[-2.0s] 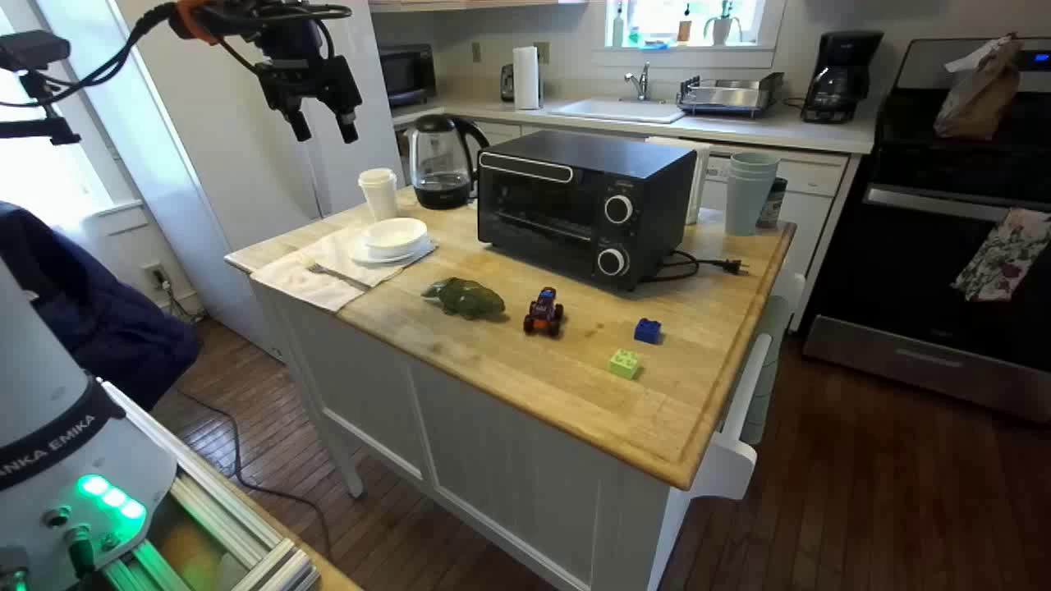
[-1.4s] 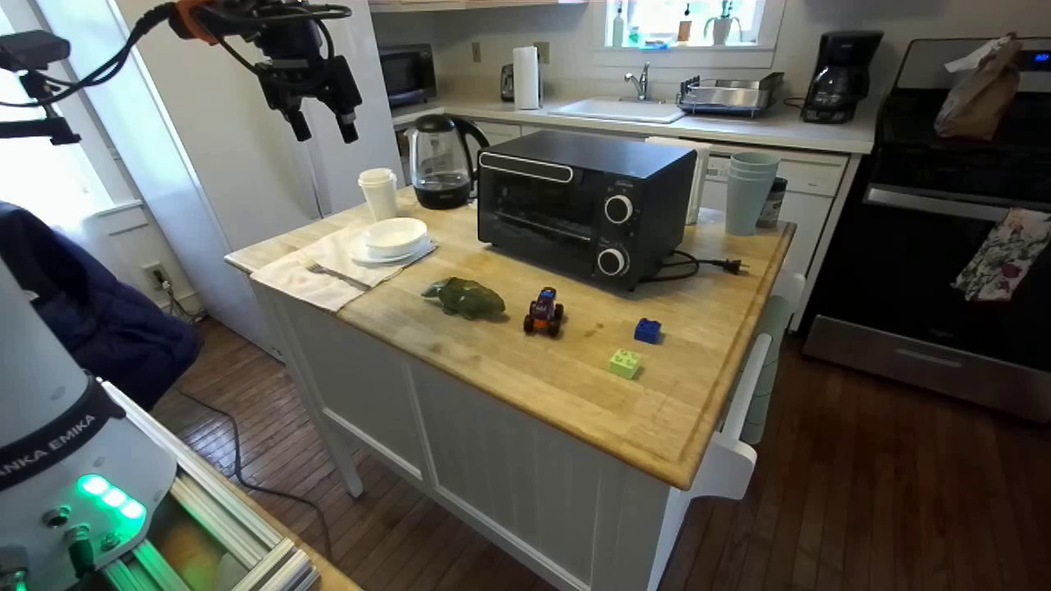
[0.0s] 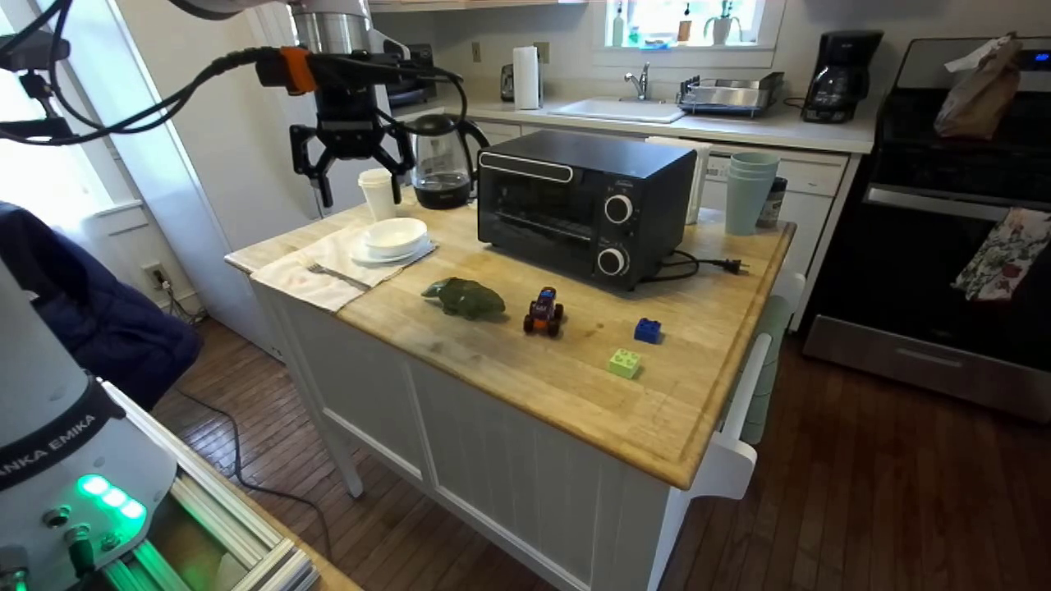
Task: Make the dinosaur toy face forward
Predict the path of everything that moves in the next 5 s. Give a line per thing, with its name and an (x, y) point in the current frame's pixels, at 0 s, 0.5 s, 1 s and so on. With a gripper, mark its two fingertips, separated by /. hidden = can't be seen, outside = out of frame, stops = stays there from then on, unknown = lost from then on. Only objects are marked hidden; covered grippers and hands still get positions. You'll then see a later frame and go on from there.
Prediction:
gripper: (398, 202)/(335, 206) (407, 210)/(344, 213) (425, 249)/(360, 249) (456, 252)/(397, 260) (472, 263)/(415, 272) (477, 276)/(423, 284) (476, 274)/(423, 283) (478, 284)/(426, 295) (484, 283)/(433, 297) (482, 286)/(433, 299) (481, 292)/(440, 302)

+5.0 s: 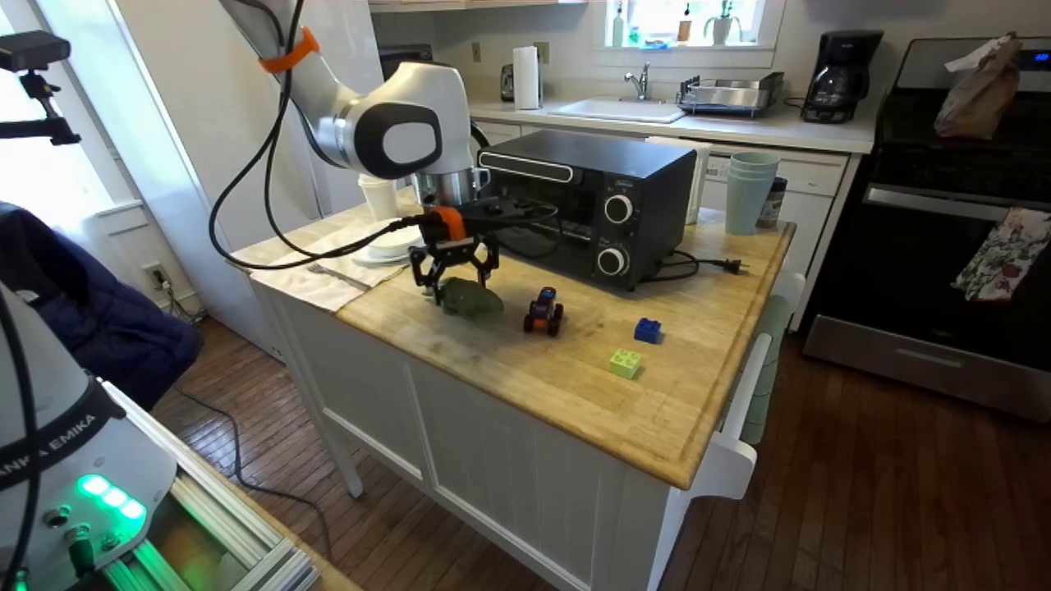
gripper: (481, 292)/(440, 302) (478, 293)/(443, 301) (474, 293)/(446, 298) (474, 287)/(446, 287) (470, 287)/(444, 280) (471, 290)/(449, 278) (476, 292)/(459, 278) stops

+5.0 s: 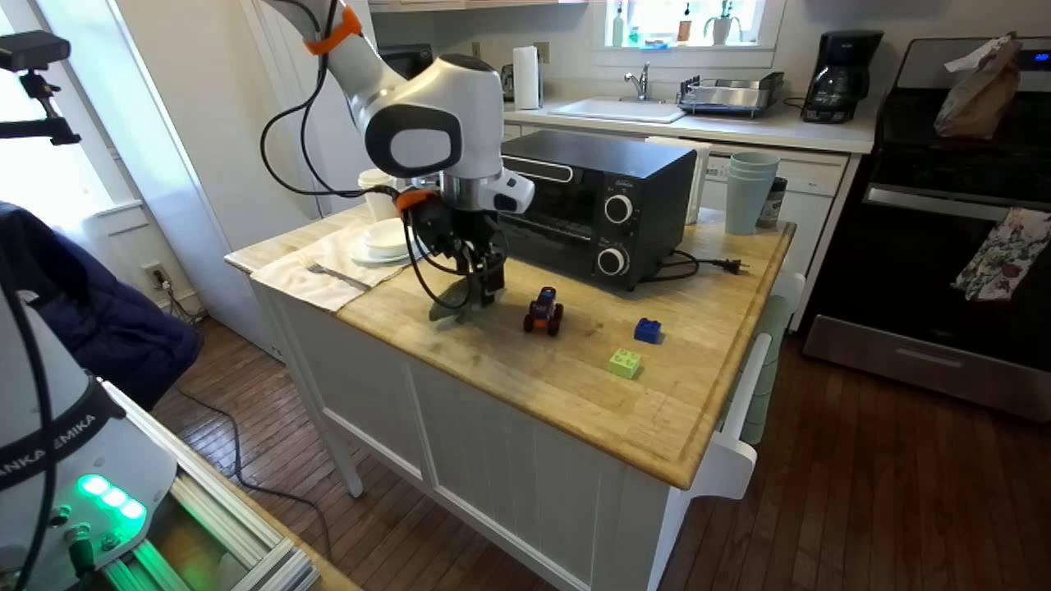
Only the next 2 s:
gripper: (487, 302)/(464, 275) (489, 284)/(456, 269) (483, 253)/(448, 242) (468, 230)/(432, 220) unknown

